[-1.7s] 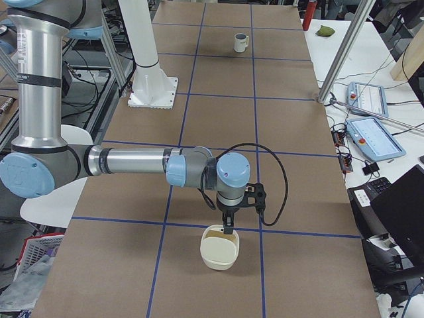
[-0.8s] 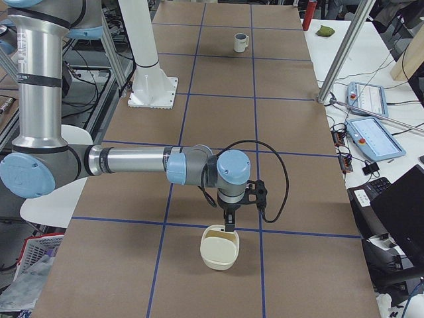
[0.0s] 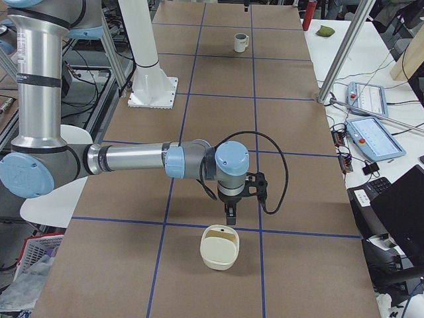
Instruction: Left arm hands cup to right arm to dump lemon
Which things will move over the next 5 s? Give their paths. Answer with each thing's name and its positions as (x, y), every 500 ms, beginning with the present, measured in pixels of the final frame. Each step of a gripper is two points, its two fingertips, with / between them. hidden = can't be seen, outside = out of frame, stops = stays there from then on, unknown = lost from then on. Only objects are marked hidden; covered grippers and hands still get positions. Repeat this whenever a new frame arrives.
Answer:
white mug: (241, 42) (241, 42) (241, 43) (241, 43) (242, 41) (246, 36) (251, 32) (257, 30) (257, 37) (261, 44) (262, 52)
robot's left gripper: (247, 10)/(246, 15) (243, 23)/(243, 29) (242, 29)/(243, 35) (239, 35)/(239, 41) (240, 36)/(240, 37) (245, 30)/(245, 30) (250, 25)/(250, 25) (255, 24)/(256, 24) (255, 31)/(256, 31) (257, 37)/(258, 37) (259, 45)/(260, 45)
robot's right gripper: (229, 195)/(230, 219) (229, 194)/(231, 218) (229, 194)/(231, 218) (230, 193)/(232, 217) (230, 191)/(232, 215) (233, 182)/(237, 205) (244, 146)/(256, 164) (263, 140)/(278, 155) (275, 128)/(290, 141) (267, 94)/(281, 106) (249, 77)/(261, 87)

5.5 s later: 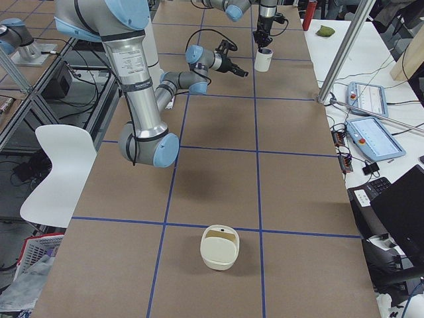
white mug: (263, 60) (264, 64) (260, 64) (256, 64) (252, 65) (247, 65) (243, 66) stops
robot's left gripper: (260, 53)/(260, 53) (261, 58)/(262, 58) (257, 58)/(257, 58) (253, 57)/(253, 57) (249, 57)/(249, 58) (244, 59)/(244, 59) (240, 60)/(241, 60) (238, 59)/(238, 59) stops

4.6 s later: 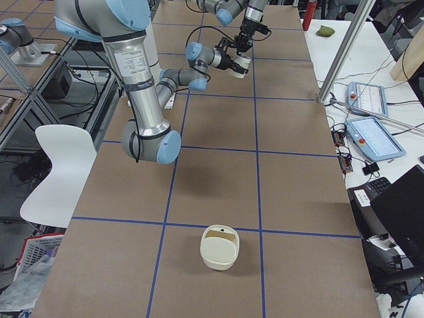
white mug: (240, 66) (240, 66) (248, 73) (261, 85) (274, 98) (270, 124) (262, 152) (254, 164) (246, 176) (237, 187) (232, 191)
robot's left gripper: (237, 59)/(237, 60) (236, 59)/(238, 60) (234, 53)/(242, 58) (243, 45)/(252, 50) (247, 42)/(256, 47) (248, 41)/(258, 46) (249, 40)/(259, 44) (252, 37)/(263, 41) (254, 36)/(264, 39) (255, 35)/(265, 38) (256, 33)/(267, 36)
robot's right gripper: (238, 65)/(248, 72) (239, 65)/(248, 71) (239, 65)/(248, 70) (251, 71)/(260, 76) (274, 97)/(281, 103) (278, 125)/(285, 134) (264, 147)/(270, 162) (256, 165)/(260, 185) (247, 175)/(250, 198) (241, 174)/(242, 197) (235, 181)/(234, 201)

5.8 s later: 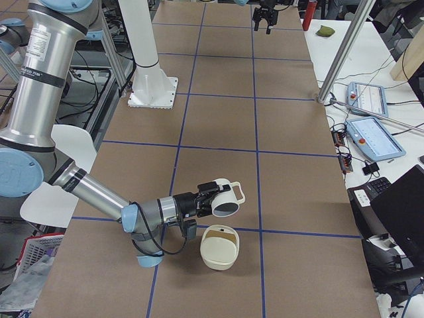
white mug: (225, 197) (224, 197) (223, 197) (222, 197) (221, 198) (220, 198) (220, 198) (222, 196) (224, 191) stops
yellow lemon: hidden hidden hidden (222, 214) (222, 226) (222, 235) hidden hidden hidden hidden hidden
robot's right gripper: (231, 188)/(227, 201) (229, 187)/(225, 196) (230, 191)/(225, 197) (230, 193)/(225, 196) (229, 195)/(224, 195) (229, 195)/(224, 193) (229, 197)/(224, 193) (229, 196)/(225, 192) (231, 188)/(228, 188) (230, 178)/(231, 187) (225, 172)/(229, 190)

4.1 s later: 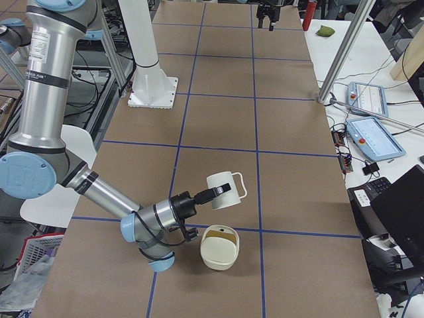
white mug: (224, 190) (224, 186) (223, 189) (221, 195) (221, 199) (252, 166) (284, 133) (303, 105) (289, 94) (274, 84) (263, 74)
robot's right gripper: (231, 186)/(229, 187) (229, 177)/(231, 187) (224, 173)/(229, 191) (220, 184)/(225, 207) (224, 189)/(229, 212) (246, 167)/(251, 190) (287, 126)/(291, 148) (305, 100)/(311, 118) (299, 85)/(308, 96) (279, 84)/(288, 89) (258, 72)/(266, 74)

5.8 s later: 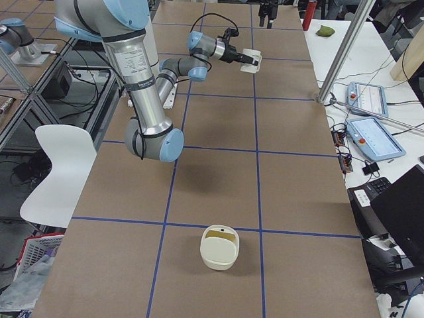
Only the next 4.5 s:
robot's left gripper: (261, 28)/(268, 30) (254, 35)/(259, 36) (249, 40)/(254, 41) (250, 46)/(255, 47) (250, 49)/(253, 50) (249, 51)/(251, 52) stops

